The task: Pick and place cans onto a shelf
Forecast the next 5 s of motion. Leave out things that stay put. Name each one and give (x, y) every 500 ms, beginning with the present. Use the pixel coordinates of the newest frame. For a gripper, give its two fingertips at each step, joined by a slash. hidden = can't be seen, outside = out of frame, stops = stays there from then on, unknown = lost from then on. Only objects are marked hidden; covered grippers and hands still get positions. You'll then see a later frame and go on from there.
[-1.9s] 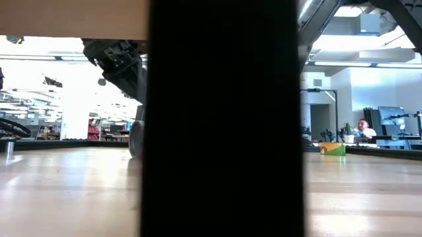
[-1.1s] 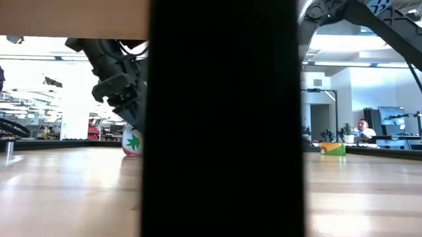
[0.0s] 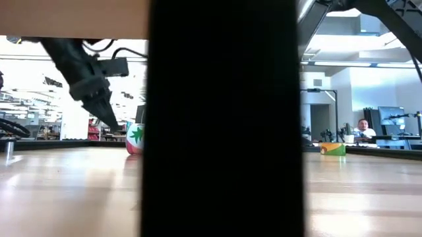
pineapple print can: (151, 139) (153, 135) (155, 131) (158, 126) (155, 127) (144, 138) (140, 139) (139, 139) (142, 136) (149, 130) hidden
left gripper: (119, 130)/(115, 128) (131, 126)/(127, 124) (143, 122)/(140, 120) (155, 118)/(152, 115) (158, 115)/(154, 111) (162, 107)/(158, 104) (143, 103)/(136, 106) (122, 111)/(114, 120) (133, 120)/(125, 128) (141, 123)/(137, 124) (159, 124)/(154, 125)
right gripper: (194, 132)/(201, 132) (191, 132)/(198, 132) (188, 132)/(195, 132) (185, 132)/(191, 132) (185, 132)/(191, 132) (185, 132)/(191, 132) (185, 132)/(191, 132) (185, 132)/(191, 132) (185, 132)/(191, 132) (185, 132)/(191, 132) (206, 125)/(212, 126)

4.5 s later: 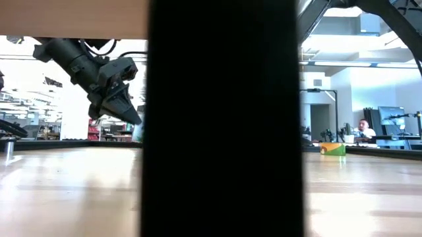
left gripper: (141, 123)/(137, 124) (159, 124)/(154, 125) (177, 125)/(171, 125) (192, 125)/(186, 125) (198, 125)/(191, 125) stops
right gripper: (185, 132)/(191, 132) (206, 125)/(212, 126) (227, 118)/(233, 119) (244, 112)/(249, 115) stops

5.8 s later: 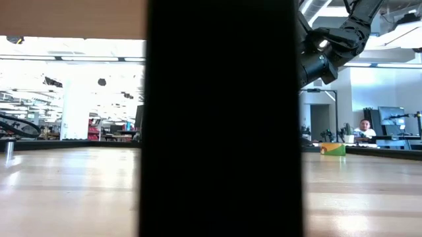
left gripper: (201, 125)/(194, 125) (201, 125)/(194, 125) (201, 123)/(194, 123) (200, 112)/(193, 112) (190, 77)/(184, 78) (173, 41)/(169, 49) (172, 43)/(168, 51) (170, 45)/(166, 52) (165, 39)/(161, 46) (158, 31)/(154, 39) (154, 32)/(151, 40)
right gripper: (244, 112)/(249, 115) (244, 112)/(249, 115) (246, 112)/(251, 115) (254, 114)/(260, 117) (280, 119)/(286, 121) (312, 129)/(318, 129) (316, 137)/(331, 137) (318, 147)/(333, 146) outside outside outside

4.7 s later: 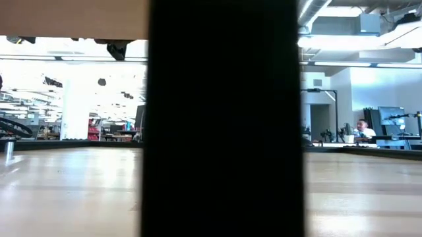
left gripper: (156, 28)/(152, 36) (153, 35)/(150, 42) (152, 39)/(149, 45) (152, 40)/(149, 46) (152, 42)/(149, 48) (152, 42)/(149, 49) (152, 42)/(149, 49) (152, 42)/(149, 49) (152, 43)/(149, 50) (152, 45)/(149, 51) (152, 47)/(149, 53)

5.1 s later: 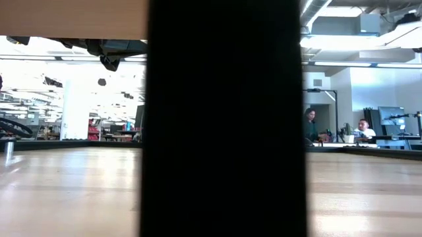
wooden shelf with black legs: (198, 92) (198, 92) (198, 92) (198, 92) (198, 92) (198, 92) (198, 92) (185, 94) (169, 96) (153, 97) (153, 97)

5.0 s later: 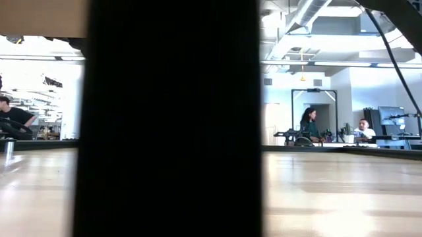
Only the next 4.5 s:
left gripper: (152, 52)/(149, 57) (152, 52)/(149, 57) (149, 52)/(147, 58) (145, 56)/(142, 61) (147, 71)/(142, 75) (150, 95)/(142, 99) (142, 118)/(131, 122) (135, 111)/(121, 115) (104, 59)/(85, 60) outside
right gripper: outside outside outside outside (236, 73)/(240, 75) (246, 94)/(250, 95) (248, 99)/(252, 100) (248, 100)/(252, 100) stops

